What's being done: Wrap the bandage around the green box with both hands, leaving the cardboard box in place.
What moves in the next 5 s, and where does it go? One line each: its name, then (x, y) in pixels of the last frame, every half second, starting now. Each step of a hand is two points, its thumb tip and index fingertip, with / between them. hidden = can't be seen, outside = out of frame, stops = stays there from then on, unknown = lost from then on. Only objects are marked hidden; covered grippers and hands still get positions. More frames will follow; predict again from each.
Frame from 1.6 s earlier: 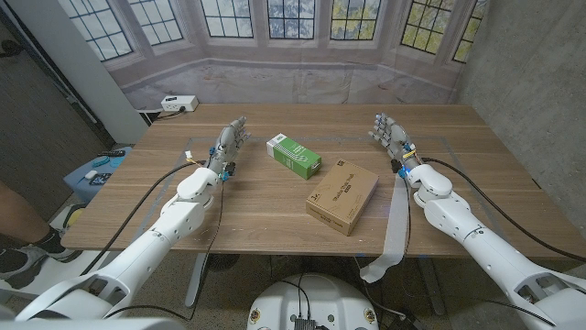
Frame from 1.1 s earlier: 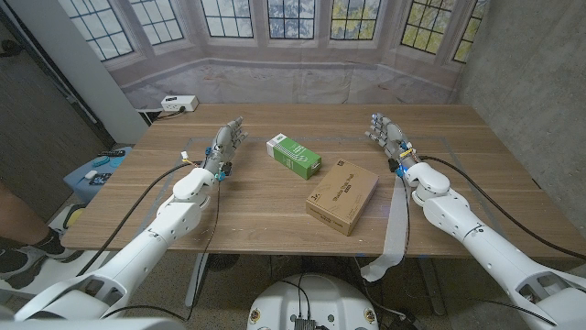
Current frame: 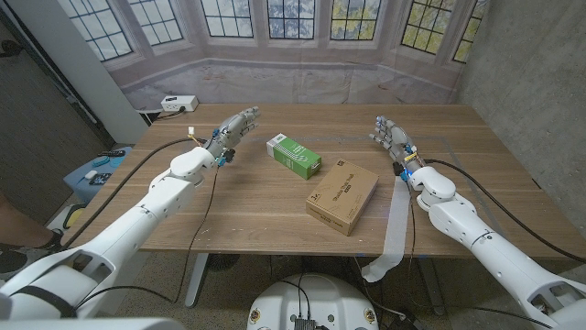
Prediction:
left robot hand: (256, 125)/(257, 107) (259, 123)/(262, 108) (262, 121)/(266, 108) (265, 119)/(270, 108) (269, 126)/(276, 111) (270, 130)/(279, 112) (268, 132)/(280, 113) (266, 132)/(282, 114) (263, 134)/(283, 114) (263, 138)/(287, 118) (267, 143)/(291, 124)
right robot hand: (370, 136)/(378, 117) (370, 135)/(378, 117) (371, 134)/(379, 116) (371, 133)/(379, 115) (371, 133)/(380, 115) (373, 133)/(381, 115) (375, 133)/(384, 115) (378, 132)/(387, 115) (380, 133)/(390, 117) (382, 135)/(393, 119) (385, 139)/(396, 123)

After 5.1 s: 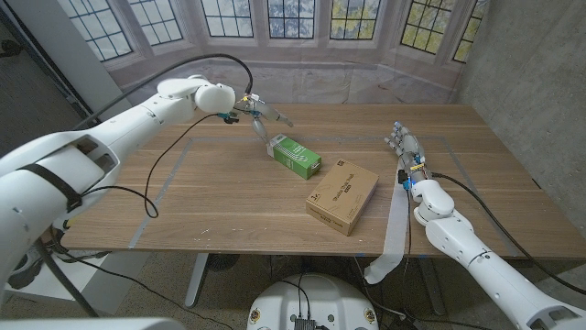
left robot hand: (268, 144)/(292, 126) (269, 148)/(292, 130) (271, 150)/(292, 133) (273, 152)/(293, 134) (275, 154)/(293, 136) (276, 154)/(293, 137) (276, 155)/(293, 138) (277, 153)/(294, 137) (275, 152)/(293, 134) (275, 149)/(291, 132) (274, 147)/(290, 129)
right robot hand: (385, 139)/(396, 124) (386, 142)/(397, 128) (387, 144)/(398, 130) (389, 146)/(400, 131) (390, 148)/(401, 133) (390, 149)/(401, 134) (389, 150)/(401, 135) (389, 149)/(400, 134) (390, 147)/(400, 131) (393, 146)/(400, 129) (396, 148)/(401, 130)

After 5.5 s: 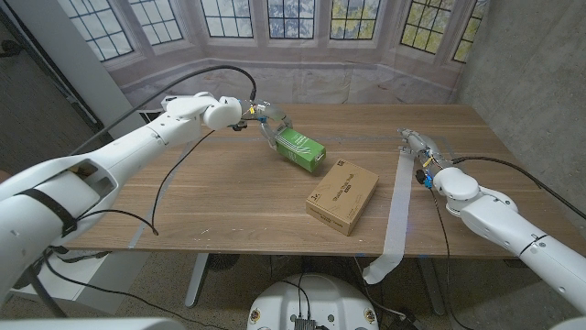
green box: (299, 148) (301, 147) (303, 146) (304, 145) (306, 144) (308, 145) stops
left robot hand: (275, 147)/(291, 127) (277, 146)/(292, 126) (279, 146)/(293, 125) (280, 146)/(294, 125) (282, 147)/(296, 125) (284, 149)/(297, 126) stops
right robot hand: (399, 148)/(399, 131) (400, 147)/(398, 132) (401, 144)/(398, 132) (403, 140)/(399, 133) (404, 138)/(400, 134) (404, 138)/(403, 135) (405, 140)/(404, 138) (404, 144)/(403, 141) (404, 148)/(403, 144) stops

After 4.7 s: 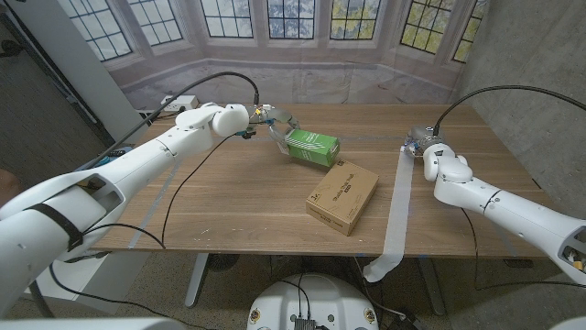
right robot hand: (406, 150)/(405, 146) (407, 151)/(405, 146) (407, 151)/(406, 147) (407, 152)/(406, 147) (406, 151)/(406, 146) (405, 149)/(406, 145) (405, 147)/(405, 142) (404, 144)/(405, 140) (404, 142)/(405, 137) (400, 137)/(402, 132) (396, 131)/(398, 127)

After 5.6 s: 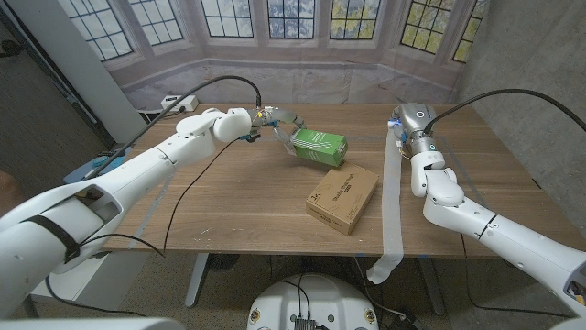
green box: (319, 147) (321, 144) (324, 142) (327, 139) (331, 136) (336, 133) (336, 132) (338, 129) stops
white bandage strip: (391, 206) (389, 201) (388, 196) (386, 192) (386, 188) (385, 183) (385, 182) (383, 178) (381, 174) (377, 172) (374, 171)
left robot hand: (295, 154)/(306, 128) (298, 152)/(308, 126) (300, 150)/(311, 124) (303, 148)/(313, 122) (307, 144)/(316, 119) (311, 142)/(319, 116) (312, 142)/(319, 115) (315, 140)/(320, 115) stops
right robot hand: (391, 125)/(393, 120) (385, 117)/(387, 112) (379, 110)/(381, 105) (373, 103)/(375, 97) (368, 98)/(371, 93) (360, 93)/(363, 87) (352, 89)/(354, 83) (346, 86)/(349, 81) (341, 82)/(343, 78) (334, 80)/(337, 75) (327, 77)/(330, 72)

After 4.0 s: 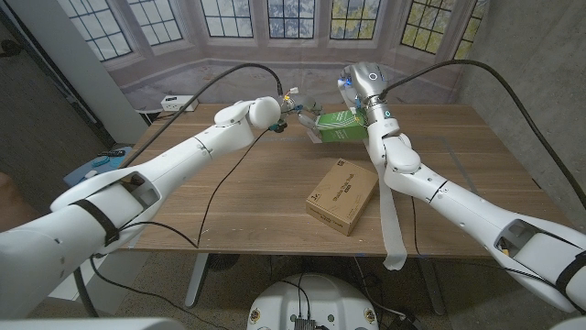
green box: (340, 126) (340, 127) (340, 127) (340, 127) (341, 127) (342, 127) (342, 126) (343, 126) (343, 123) (343, 117) (347, 112)
white bandage strip: (381, 174) (377, 172) (374, 171) (370, 169) (366, 167) (362, 166) (358, 165) (357, 165) (360, 169) (363, 176) (363, 181)
left robot hand: (319, 138)/(321, 113) (319, 139)/(321, 114) (319, 140)/(320, 115) (319, 140)/(320, 115) (320, 140)/(320, 115) (321, 140)/(321, 115) (322, 139)/(322, 115) (324, 138)/(323, 114) (322, 137)/(322, 112) (321, 130)/(322, 105) (323, 125)/(325, 100)
right robot hand: (341, 82)/(343, 78) (334, 80)/(337, 75) (327, 77)/(330, 72) (320, 74)/(323, 70) (316, 75)/(319, 70) (311, 76)/(314, 71) (307, 77)/(309, 72) (307, 80)/(309, 74) (313, 89)/(315, 83) (317, 101)/(320, 95) (318, 112)/(322, 105)

